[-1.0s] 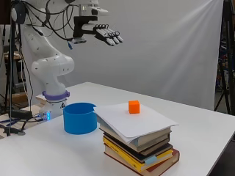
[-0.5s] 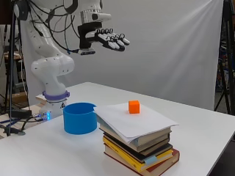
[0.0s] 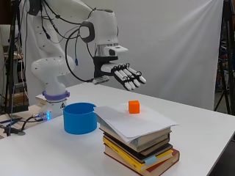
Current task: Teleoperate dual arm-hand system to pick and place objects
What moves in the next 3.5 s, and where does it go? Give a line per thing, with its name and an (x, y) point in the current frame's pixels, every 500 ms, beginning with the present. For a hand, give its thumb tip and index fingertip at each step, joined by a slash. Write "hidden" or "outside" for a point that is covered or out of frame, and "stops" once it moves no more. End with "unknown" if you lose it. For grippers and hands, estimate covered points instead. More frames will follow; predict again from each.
orange cube: (134, 107) (129, 107) (123, 107) (123, 98) (116, 84) (93, 83) (85, 95) (82, 117)
five-fingered robot hand: (137, 84)/(145, 82) (129, 102)/(140, 99) (125, 98)/(134, 97) (120, 94)/(127, 95) (112, 81)/(120, 81) (87, 80)/(95, 78) (82, 92)/(87, 94) (93, 78)/(93, 83)

